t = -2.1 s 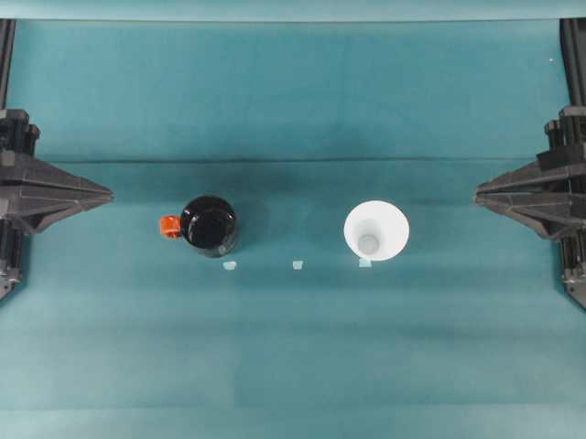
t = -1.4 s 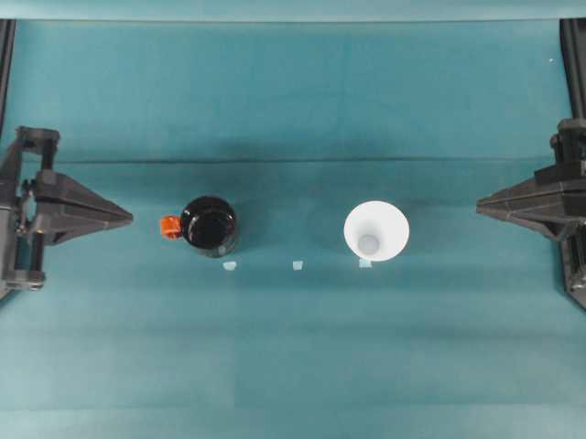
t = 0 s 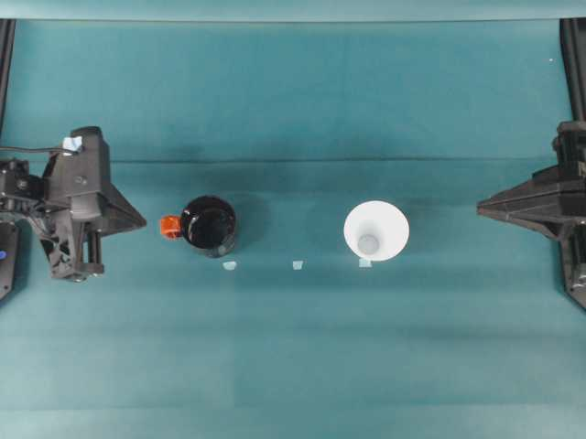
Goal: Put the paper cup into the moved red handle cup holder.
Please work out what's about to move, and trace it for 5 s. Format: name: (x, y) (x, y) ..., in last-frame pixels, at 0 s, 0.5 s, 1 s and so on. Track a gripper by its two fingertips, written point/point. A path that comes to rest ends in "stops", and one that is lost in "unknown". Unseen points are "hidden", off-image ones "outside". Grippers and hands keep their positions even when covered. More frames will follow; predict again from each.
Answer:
black cup holder with red handle: (206, 226) (206, 226) (206, 226) (206, 226) (206, 226) (206, 226) (207, 224) (208, 222) (212, 220) (227, 217) (258, 218)
robot's left gripper: (152, 223)/(152, 225) (149, 208)/(153, 244) (157, 200)/(162, 256) (176, 200)/(181, 254) (183, 196)/(187, 250) (182, 197)/(186, 251) (180, 200)/(184, 249) (184, 216)/(185, 231) (186, 215)/(186, 231) (192, 204)/(193, 220) (215, 189)/(216, 206)

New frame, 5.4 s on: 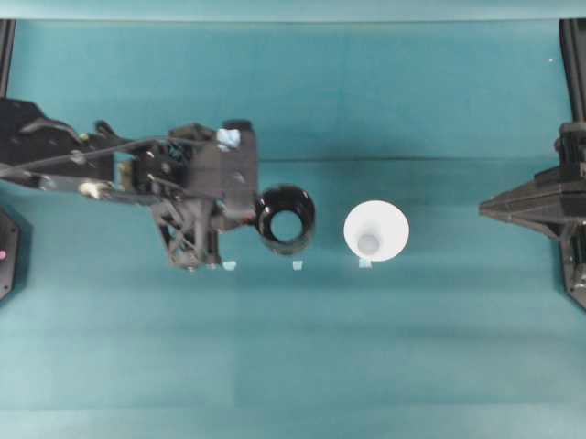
black cup holder with red handle: (283, 219) (291, 233) (291, 245) (293, 249) stops
robot's left gripper: (253, 209)/(253, 226) (265, 225)/(266, 241) (265, 232)/(265, 249) (267, 239)/(267, 255) (263, 240)/(263, 256) (261, 224)/(263, 274) (257, 221)/(258, 274) (210, 202)/(207, 260) (186, 201)/(183, 260) (183, 201)/(180, 260) (178, 201)/(174, 260)
robot's right gripper: (483, 208)/(483, 208) (483, 208)/(483, 208) (483, 208)/(483, 208) (483, 208)/(483, 208) (483, 208)/(483, 208) (483, 208)/(483, 208) (483, 208)/(483, 208) (483, 208)/(483, 208) (479, 201)/(479, 201) (447, 193)/(448, 186) (390, 226)/(407, 174)

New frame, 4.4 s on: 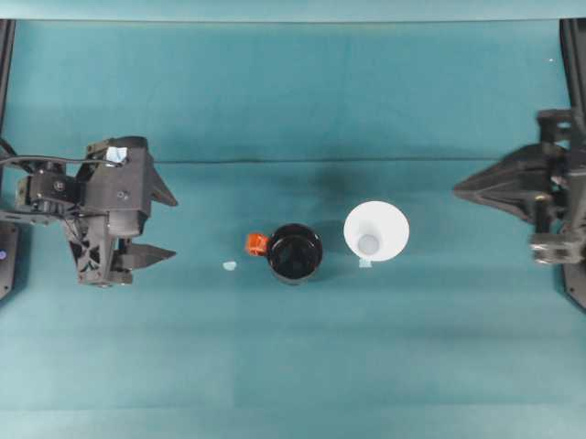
white paper cup: (376, 230) (376, 230) (376, 230) (376, 230) (376, 231) (375, 234) (373, 239) (351, 226) (319, 220) (304, 231) (294, 246)
robot's right gripper: (460, 190)/(460, 189) (403, 225)/(420, 170) (367, 233)/(388, 185) (374, 227)/(397, 182) (375, 232)/(396, 190) (381, 219)/(381, 219) (380, 223)/(380, 223) (360, 206)/(361, 205) (321, 197)/(321, 197) (304, 211)/(304, 211) (298, 227)/(298, 226)

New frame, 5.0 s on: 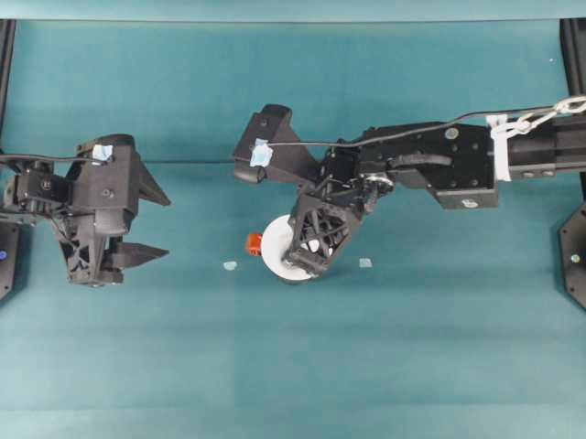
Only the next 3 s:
robot's left gripper: (177, 200)/(173, 259) (177, 201)/(173, 260) (177, 201)/(173, 260) (177, 200)/(173, 259) (177, 200)/(173, 259) (167, 199)/(163, 259) (161, 197)/(157, 257)
robot's right gripper: (299, 227)/(299, 226) (302, 224)/(302, 224) (299, 232)/(305, 218) (293, 245)/(310, 207) (294, 242)/(310, 203) (299, 234)/(314, 195) (316, 239)/(326, 197)

